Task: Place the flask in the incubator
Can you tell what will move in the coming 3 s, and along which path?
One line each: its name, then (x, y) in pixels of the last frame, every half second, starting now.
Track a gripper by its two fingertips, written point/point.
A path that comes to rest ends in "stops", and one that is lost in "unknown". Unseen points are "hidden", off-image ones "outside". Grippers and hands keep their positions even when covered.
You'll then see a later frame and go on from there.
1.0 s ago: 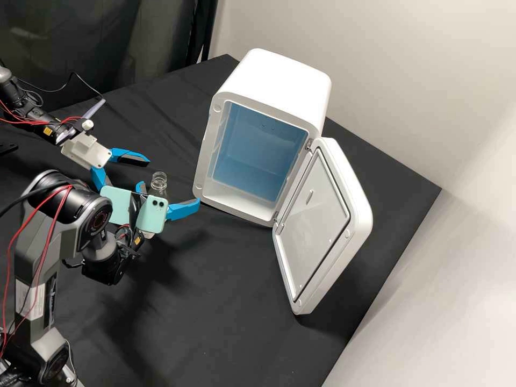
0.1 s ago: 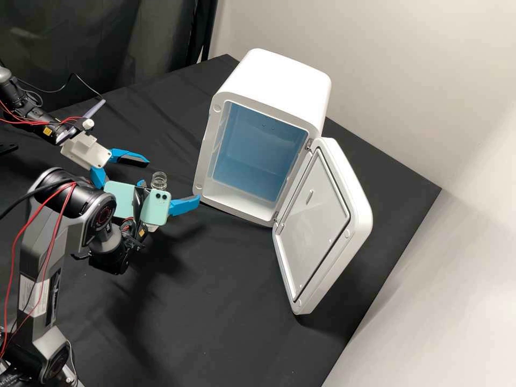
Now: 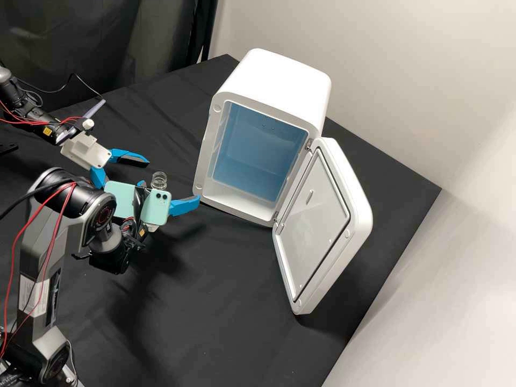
right gripper: (200, 198)/(143, 181) (198, 198)/(141, 184) (197, 200)/(140, 186) (196, 200)/(141, 187) (191, 197)/(148, 188) (187, 196)/(157, 189) (185, 194)/(159, 189)

